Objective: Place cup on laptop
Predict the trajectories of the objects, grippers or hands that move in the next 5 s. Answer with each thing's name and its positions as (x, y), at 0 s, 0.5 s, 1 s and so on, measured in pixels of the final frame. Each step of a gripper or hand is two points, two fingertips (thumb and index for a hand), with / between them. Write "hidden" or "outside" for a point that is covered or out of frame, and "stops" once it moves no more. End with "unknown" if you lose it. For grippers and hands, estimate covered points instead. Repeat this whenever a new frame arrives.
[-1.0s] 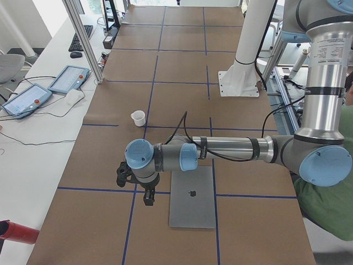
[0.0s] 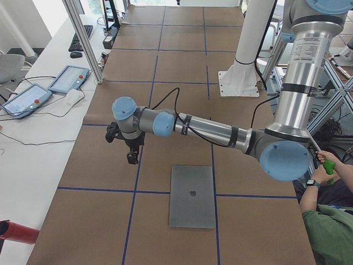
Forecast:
white cup: hidden hidden (138, 118) (138, 118) (138, 118) (138, 118) (138, 118) (137, 117) (140, 121) (159, 145) (177, 169)
black gripper: (132, 163)/(133, 158) (121, 138)/(123, 134) (115, 121)/(117, 117) (119, 119)/(120, 116) (123, 120)/(124, 117) (128, 121)/(129, 119) (130, 121)/(131, 119) (129, 120)/(130, 118) (132, 124)/(133, 122) (150, 149)/(151, 146) (168, 174)/(168, 171)
hand on the left: (325, 165)/(336, 174) (315, 156)/(324, 162) (306, 152)/(314, 154) (305, 154)/(313, 156) (317, 152)/(324, 154) (329, 151)/(336, 151) (336, 150)/(343, 150) (336, 150)/(344, 151) (336, 150)/(345, 151) outside outside
hand on the right: (316, 152)/(318, 157) (313, 152)/(314, 155) (310, 152)/(309, 154) (306, 153)/(304, 154) (306, 154)/(304, 155) (305, 155)/(303, 156) (305, 155)/(303, 157) (305, 155)/(303, 157) (306, 155)/(303, 157) outside outside

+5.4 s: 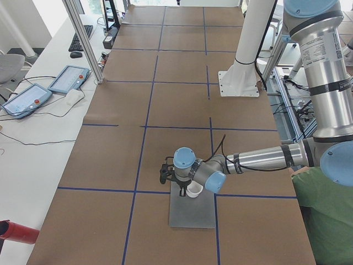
black gripper: (183, 196)/(184, 193) (173, 197)/(173, 193) (162, 198)/(163, 193) (155, 202)/(156, 195) (149, 205)/(150, 199) (146, 206)/(147, 199) (146, 204)/(147, 198) (146, 202)/(147, 196) (147, 202)/(148, 196) (149, 203)/(150, 196) (150, 203)/(151, 196)

